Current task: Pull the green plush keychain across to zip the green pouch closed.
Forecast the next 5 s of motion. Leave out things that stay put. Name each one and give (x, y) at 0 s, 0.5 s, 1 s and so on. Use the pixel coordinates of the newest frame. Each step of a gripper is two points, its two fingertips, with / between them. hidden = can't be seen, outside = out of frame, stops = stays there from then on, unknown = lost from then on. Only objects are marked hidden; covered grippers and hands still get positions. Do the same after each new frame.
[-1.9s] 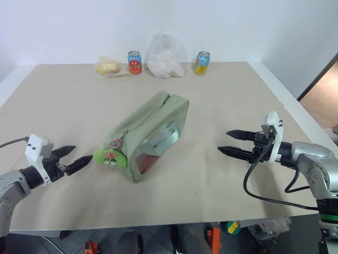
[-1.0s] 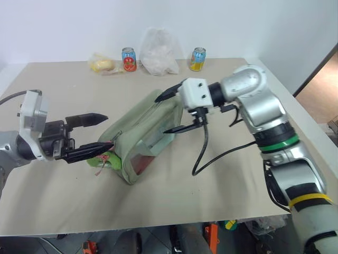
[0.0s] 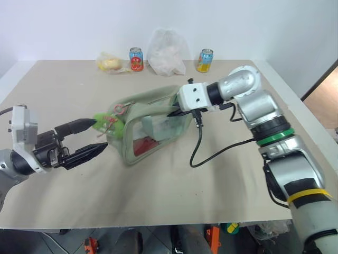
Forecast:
green pouch: (149, 123) (164, 110) (160, 121) (160, 120) stops
green plush keychain: (109, 125) (114, 95) (111, 110) (112, 110) (112, 110) (112, 111) (112, 111) (112, 111) (112, 110) (112, 108) (115, 74)
left gripper: (97, 121)/(108, 143) (101, 122)/(114, 143) (100, 114)/(112, 138) (91, 108)/(103, 130) (83, 102)/(95, 122) (84, 102)/(95, 118) (84, 105)/(95, 114) (96, 112)/(100, 115) (114, 114)/(116, 116) (113, 113)/(116, 117) (112, 75)/(115, 77)
right gripper: (169, 111)/(167, 116) (174, 98)/(171, 106) (167, 108)/(161, 117) (190, 101)/(183, 113) (213, 93)/(205, 110) (211, 99)/(202, 114) (199, 111)/(195, 116) (198, 113)/(195, 117) stops

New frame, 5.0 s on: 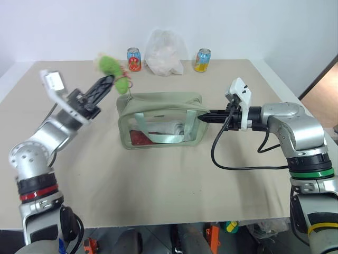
green pouch: (163, 120) (163, 120) (163, 120) (163, 120) (165, 121) (168, 122) (171, 123) (171, 127) (171, 129) (171, 129) (176, 122)
green plush keychain: (115, 74) (139, 85) (148, 90) (150, 90) (152, 93) (153, 96) (154, 99) (156, 106) (150, 107) (151, 106) (187, 76)
left gripper: (112, 75)/(115, 77) (131, 78)/(133, 80) (119, 96)/(125, 101) (120, 114)/(127, 120) (131, 123)/(133, 124) (134, 125)/(136, 127) (137, 128)/(139, 129) (136, 130)/(139, 132) (136, 129)/(138, 131) (136, 129)/(138, 131) (140, 129)/(142, 131)
right gripper: (200, 114)/(198, 117) (200, 114)/(198, 117) (200, 114)/(198, 117) (201, 115)/(199, 117) (199, 103)/(195, 109) (191, 74)/(182, 87) (180, 58)/(170, 77) (170, 84)/(168, 104) (153, 98)/(155, 110) (158, 103)/(157, 107) (196, 71)/(194, 77)

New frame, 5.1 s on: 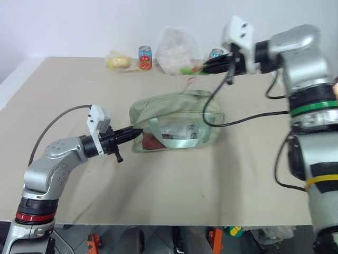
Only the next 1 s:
green plush keychain: (194, 70) (239, 104) (220, 131)
right gripper: (203, 65)/(202, 70) (244, 104)/(244, 106) (218, 129)/(215, 133)

